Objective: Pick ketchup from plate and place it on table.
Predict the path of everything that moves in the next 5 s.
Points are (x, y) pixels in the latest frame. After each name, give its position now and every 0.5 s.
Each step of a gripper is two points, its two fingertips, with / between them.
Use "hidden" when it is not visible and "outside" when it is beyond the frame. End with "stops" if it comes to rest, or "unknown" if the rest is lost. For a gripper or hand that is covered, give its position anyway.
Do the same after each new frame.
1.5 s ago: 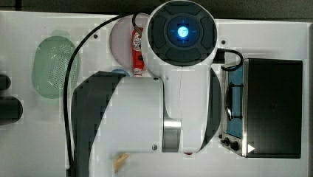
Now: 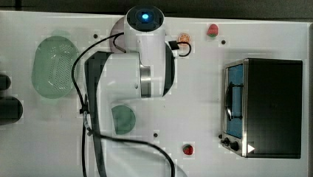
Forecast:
gripper: (155, 84)/(133, 73) (151, 68)/(129, 62) (151, 57)/(130, 54) (151, 58)/(132, 56) (150, 53)/(135, 51) (149, 48)/(135, 47) (149, 48)/(134, 45) (169, 46)/(151, 41) (181, 84)/(165, 78) (174, 114)/(160, 109) (174, 113)/(159, 107)

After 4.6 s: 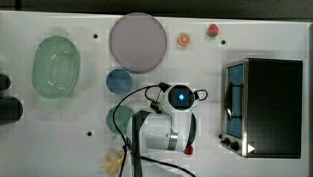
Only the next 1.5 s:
gripper: (174, 115)/(160, 110) (175, 114)/(158, 107) (179, 104)/(159, 94) (181, 87)/(159, 66)

